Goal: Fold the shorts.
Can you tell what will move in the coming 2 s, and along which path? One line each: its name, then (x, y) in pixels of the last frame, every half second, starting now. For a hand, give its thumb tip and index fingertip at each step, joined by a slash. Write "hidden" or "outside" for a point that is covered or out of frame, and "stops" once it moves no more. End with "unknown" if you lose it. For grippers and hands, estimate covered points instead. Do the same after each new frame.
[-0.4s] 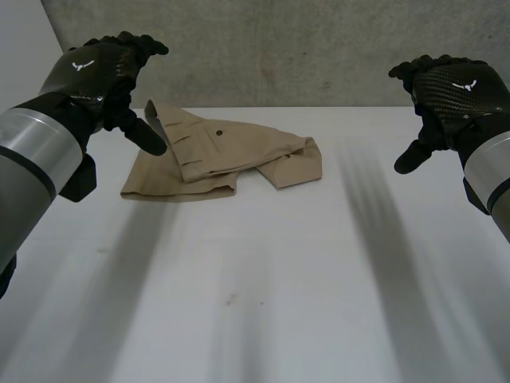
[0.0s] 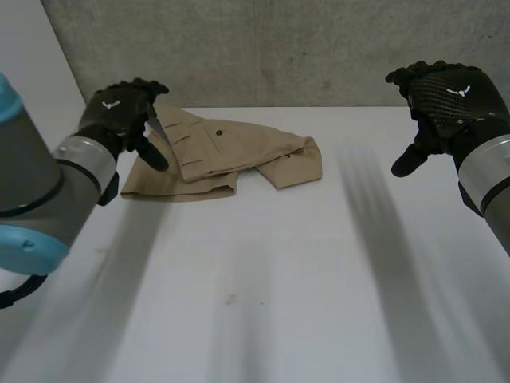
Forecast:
khaki shorts: (218, 156) (218, 156) (214, 145) (211, 135) (208, 125)
left robot hand: (163, 167)/(167, 91) (197, 187)/(212, 143) (186, 140)/(200, 101) (175, 94)/(189, 59) (163, 48)/(177, 18)
right robot hand: (396, 172)/(387, 79) (390, 190)/(378, 106) (392, 188)/(380, 104) (394, 186)/(381, 102) (397, 184)/(383, 100)

